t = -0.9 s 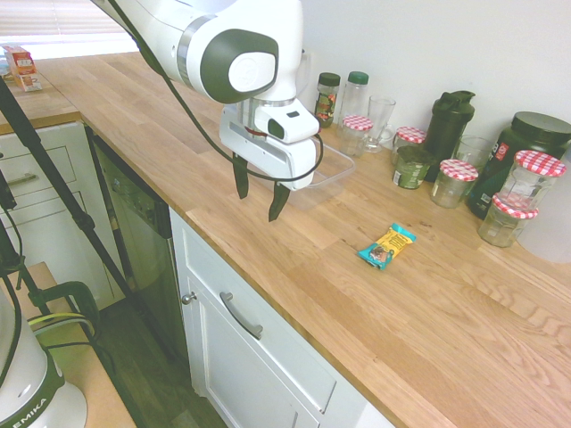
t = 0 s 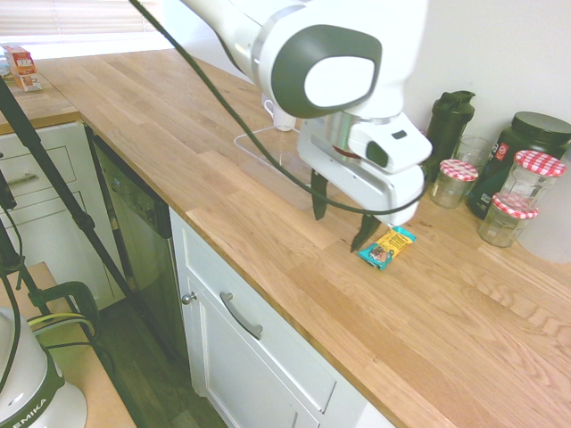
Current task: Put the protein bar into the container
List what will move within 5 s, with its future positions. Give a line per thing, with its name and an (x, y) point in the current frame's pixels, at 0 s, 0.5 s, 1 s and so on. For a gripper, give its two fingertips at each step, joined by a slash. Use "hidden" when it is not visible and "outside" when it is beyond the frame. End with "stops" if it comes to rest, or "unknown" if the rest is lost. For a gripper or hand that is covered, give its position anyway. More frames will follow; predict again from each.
yellow and teal protein bar: (387, 247) (387, 247) (387, 247) (387, 247) (387, 247) (387, 247) (387, 247) (387, 247) (388, 245) (392, 197) (337, 151)
gripper: (356, 248)/(323, 218) (394, 277)/(358, 248) (397, 282)/(361, 255) (398, 274)/(361, 249) (397, 262)/(361, 239) (397, 261)/(362, 239) (399, 256)/(365, 235) (403, 252)/(378, 237) (400, 247)/(385, 239) (405, 199)/(391, 193) (347, 151)/(335, 147)

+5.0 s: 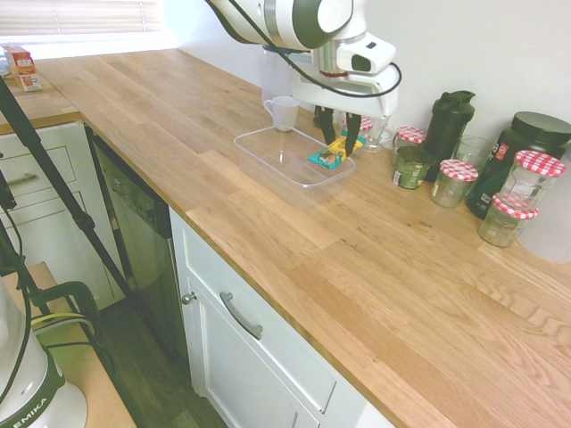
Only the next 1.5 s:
yellow and teal protein bar: (337, 151) (313, 145) (307, 156) (310, 166)
gripper: (347, 151)/(335, 147) (318, 141)/(306, 138) (315, 157)/(303, 154) (320, 172)/(309, 169)

